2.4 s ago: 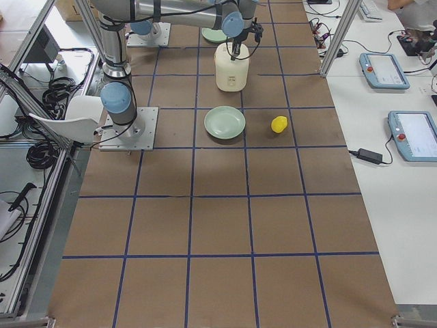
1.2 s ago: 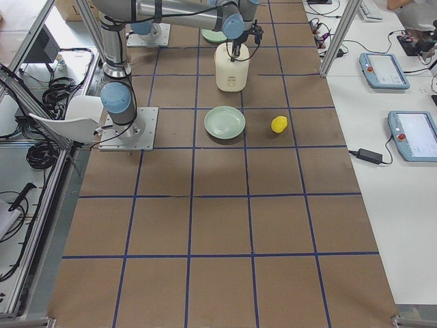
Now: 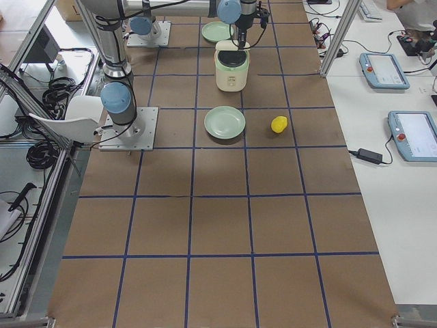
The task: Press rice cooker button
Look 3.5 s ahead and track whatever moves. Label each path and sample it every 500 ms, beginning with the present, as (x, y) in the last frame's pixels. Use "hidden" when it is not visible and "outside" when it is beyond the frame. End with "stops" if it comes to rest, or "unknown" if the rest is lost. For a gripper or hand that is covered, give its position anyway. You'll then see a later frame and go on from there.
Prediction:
cream rice cooker lid: (232, 45) (232, 39) (233, 33) (233, 29) stops

